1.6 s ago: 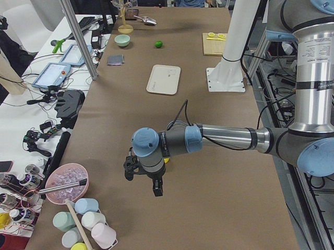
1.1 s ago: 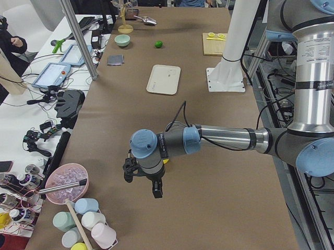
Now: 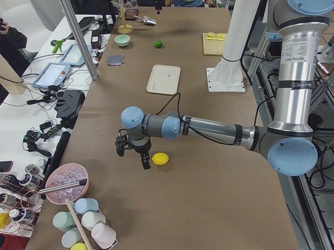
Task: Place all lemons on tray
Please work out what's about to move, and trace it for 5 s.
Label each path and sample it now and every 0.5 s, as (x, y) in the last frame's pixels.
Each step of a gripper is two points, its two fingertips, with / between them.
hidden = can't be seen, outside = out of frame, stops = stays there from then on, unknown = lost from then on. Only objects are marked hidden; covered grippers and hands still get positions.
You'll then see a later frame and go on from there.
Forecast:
yellow lemon: (160, 159) (160, 159) (160, 159) (160, 159) (160, 159) (161, 157) (162, 155) (163, 153) (158, 149) (152, 142) (144, 129)
green lemon: (159, 44) (159, 44) (159, 44) (159, 44) (159, 44) (157, 45) (156, 45) (155, 45) (162, 54) (166, 62) (166, 66)
robot's left gripper: (148, 168)/(147, 152) (150, 162)/(149, 147) (158, 166)/(157, 151) (161, 167)/(159, 153) (160, 165)/(158, 151) (161, 166)/(159, 153) (162, 162)/(160, 152) (164, 158)/(162, 148) (162, 157)/(161, 147) (151, 149)/(150, 139) (141, 135)/(140, 125)
robot's right gripper: (158, 15)/(160, 11) (156, 25)/(158, 21) (156, 35)/(157, 30) (157, 45)/(157, 40) (158, 48)/(158, 43) (158, 48)/(158, 44) (156, 47)/(156, 44) (153, 49)/(154, 46) (160, 59)/(161, 57) (167, 66)/(167, 64) (166, 70)/(165, 67)

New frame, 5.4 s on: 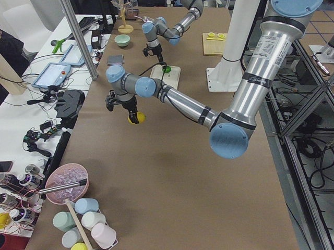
yellow lemon: (137, 118) (142, 97) (155, 85) (162, 81) (165, 83) (168, 85) (169, 86) stops
robot's left gripper: (137, 120)/(137, 111) (143, 101)/(142, 94) (157, 87)/(154, 81) (169, 84)/(165, 79) (173, 86)/(170, 80) (173, 88)/(169, 82) (169, 88)/(163, 80) (154, 93)/(149, 85) (143, 121)/(140, 110) (144, 156)/(144, 142) (150, 175)/(150, 157)
robot's right gripper: (162, 68)/(162, 64) (151, 55)/(152, 51) (151, 42)/(152, 40) (154, 33)/(154, 31) (156, 25)/(156, 23) (159, 20)/(159, 17) (161, 15)/(162, 11) (163, 11)/(165, 7) (165, 8)/(166, 3) stops

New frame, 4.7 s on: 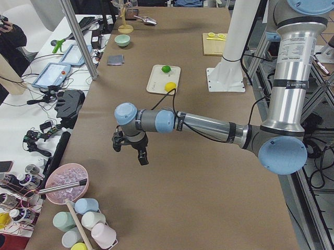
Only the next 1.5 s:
robot's left gripper: (147, 165)/(146, 149) (154, 182)/(154, 164) (163, 195)/(162, 174) (167, 198)/(166, 177)

